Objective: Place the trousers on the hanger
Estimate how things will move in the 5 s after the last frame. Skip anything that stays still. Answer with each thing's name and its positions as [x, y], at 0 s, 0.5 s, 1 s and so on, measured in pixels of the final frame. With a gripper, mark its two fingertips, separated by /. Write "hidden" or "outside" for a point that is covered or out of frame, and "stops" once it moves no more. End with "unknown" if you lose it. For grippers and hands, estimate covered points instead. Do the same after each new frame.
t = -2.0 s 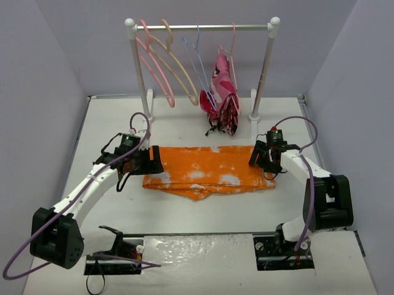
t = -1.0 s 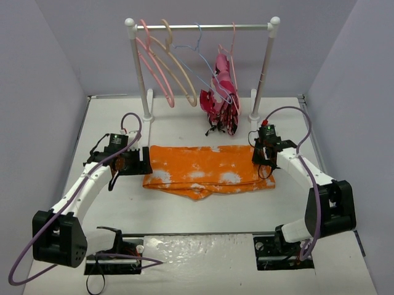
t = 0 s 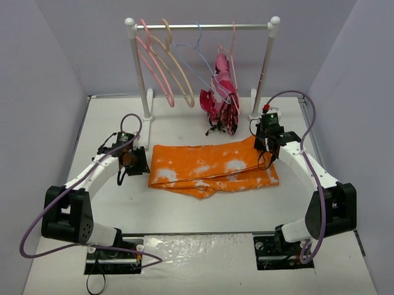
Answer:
orange tie-dye trousers: [214, 168] [216, 167] [217, 167] [218, 166] [223, 165] [224, 165] [224, 165] [221, 169] [219, 177] stops
robot's left gripper: [143, 173]/[149, 171] [150, 172]/[151, 172] [151, 168]/[152, 168] [156, 173]/[157, 172] [161, 171]/[162, 171] [163, 170]/[164, 170] [164, 160]/[170, 158] [166, 178]/[170, 178] [155, 181]/[160, 179] [174, 153]/[178, 152] [170, 152]/[174, 151]
robot's right gripper: [258, 145]/[260, 145] [260, 143]/[262, 144] [261, 143]/[262, 143] [262, 142]/[264, 143] [274, 146]/[276, 146] [272, 155]/[278, 157] [266, 138]/[280, 144] [248, 168]/[260, 174] [246, 172]/[257, 178] [257, 152]/[257, 152] [259, 157]/[259, 158]

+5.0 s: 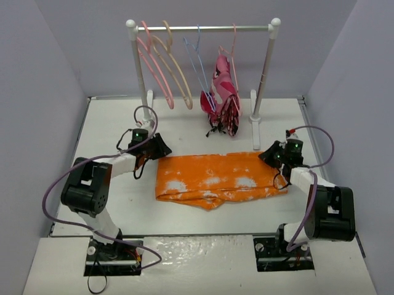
robot's left gripper: [168, 151]/[172, 150] [170, 160]/[170, 159] [170, 158]/[171, 158] [168, 162]/[168, 162] [167, 163]/[168, 163] [169, 163]/[170, 163] [170, 163]/[170, 162] [149, 150]/[161, 147] [125, 109]/[148, 101] [151, 75]/[176, 69] [153, 78]/[168, 76]
robot's right gripper: [259, 154]/[260, 155] [253, 153]/[254, 153] [226, 156]/[227, 157] [164, 174]/[164, 173] [156, 193]/[156, 193] [159, 197]/[160, 196] [161, 198]/[162, 197] [176, 190]/[181, 184] [214, 157]/[238, 153] [229, 156]/[253, 155] [230, 157]/[254, 157]

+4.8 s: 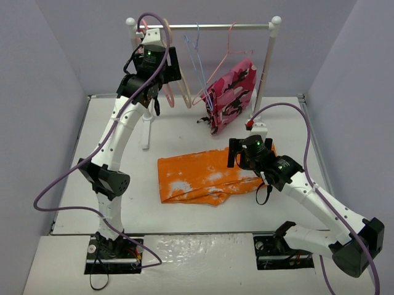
thick pink plastic hanger: [155, 66] [151, 66] [149, 65] [142, 61] [135, 75] [125, 119] [122, 144] [132, 157] [131, 160] [128, 161] [135, 162]
robot's left gripper: [152, 75]/[174, 71] [156, 80]/[162, 79] [151, 80]/[153, 80] [140, 73]/[143, 73] [132, 87]/[135, 87] [118, 123]/[120, 123] [110, 161]/[112, 161] [124, 173]/[126, 173] [123, 174]/[125, 174] [120, 175]/[122, 175] [125, 176]/[127, 176]
robot's right gripper: [230, 157]/[254, 157] [230, 157]/[254, 157] [227, 160]/[251, 159] [225, 160]/[249, 159] [221, 161]/[244, 160] [198, 176]/[217, 168] [169, 176]/[178, 171] [177, 164]/[185, 162] [162, 164]/[173, 161] [161, 168]/[172, 165] [168, 166]/[171, 166]

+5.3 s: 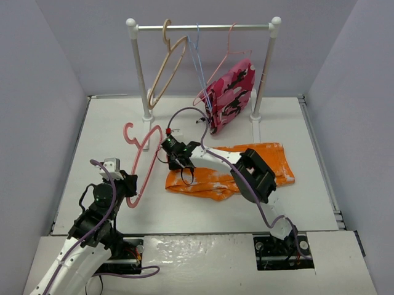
orange tie-dye trousers: [229, 170] [220, 169] [213, 168] [208, 168] stops
thick pink plastic hanger: [142, 162] [150, 154] [153, 155] [152, 158] [149, 160] [151, 161] stops
robot's left gripper: [133, 175]/[134, 174] [141, 167]/[143, 167] [147, 171]/[149, 171] [147, 170]/[149, 170] [145, 173]/[146, 173] [147, 173]/[149, 173] [148, 174]/[150, 173] stops
robot's right gripper: [173, 166]/[175, 166] [167, 156]/[169, 155] [161, 148]/[163, 149] [152, 149]/[158, 149] [152, 155]/[158, 154] [154, 176]/[156, 175] [155, 173]/[166, 167] [146, 160]/[161, 149] [151, 152]/[162, 140] [148, 152]/[157, 138] [148, 151]/[155, 139]

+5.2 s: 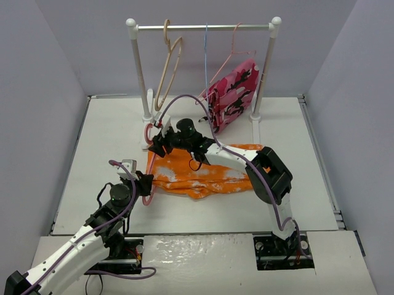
orange tie-dye trousers: [206, 170] [206, 170] [206, 170] [206, 170] [206, 170] [206, 170] [203, 168] [193, 164] [184, 160] stops
thick pink plastic hanger: [154, 161] [154, 162] [155, 161] [157, 160] [158, 161] [158, 160] [160, 163] [165, 167] [171, 172] [175, 173] [181, 168]
robot's left gripper: [150, 174]/[152, 174] [150, 174]/[152, 174] [138, 166]/[159, 165] [132, 163]/[148, 155] [142, 172]/[156, 163] [152, 165]/[158, 160] [155, 155]/[156, 154] [146, 145]/[147, 144] [144, 134]/[145, 134] [143, 136]/[144, 135] [137, 143]/[138, 143]
robot's right gripper: [149, 148]/[154, 140] [151, 147]/[153, 144] [154, 147]/[155, 144] [155, 146]/[156, 144] [155, 147]/[157, 144] [155, 146]/[156, 143] [155, 149]/[156, 146] [160, 152]/[161, 148] [166, 157]/[166, 154] [170, 157]/[170, 154] [175, 152]/[176, 149]

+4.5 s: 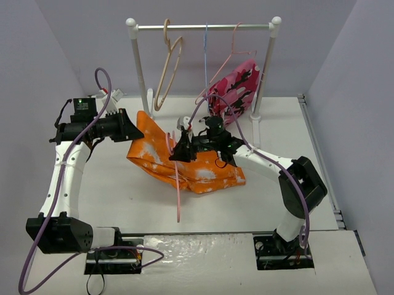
orange tie-dye trousers: [182, 160] [183, 159] [182, 157] [179, 155] [179, 154] [186, 158] [176, 153] [170, 148] [166, 142] [162, 136] [160, 132]
thick pink plastic hanger: [175, 173] [181, 168] [184, 165] [184, 165] [183, 167] [188, 161] [189, 150] [188, 147] [188, 150] [188, 153] [188, 156]
robot's left gripper: [143, 136]/[144, 135] [137, 142]/[139, 142] [134, 144]/[135, 144] [134, 133]/[135, 133] [136, 131]/[137, 131] [135, 145]/[136, 145] [136, 160]/[137, 160] [135, 149]/[136, 148] [129, 115]/[130, 115] [131, 106]/[132, 106] [133, 98]/[133, 98]
robot's right gripper: [169, 158]/[170, 154] [175, 152]/[175, 149] [180, 149]/[181, 146] [180, 149]/[180, 145] [179, 150]/[179, 147] [181, 147]/[181, 143] [187, 127]/[187, 123] [189, 126]/[189, 122] [192, 128]/[191, 123] [187, 136]/[186, 132] [185, 140]/[184, 136]

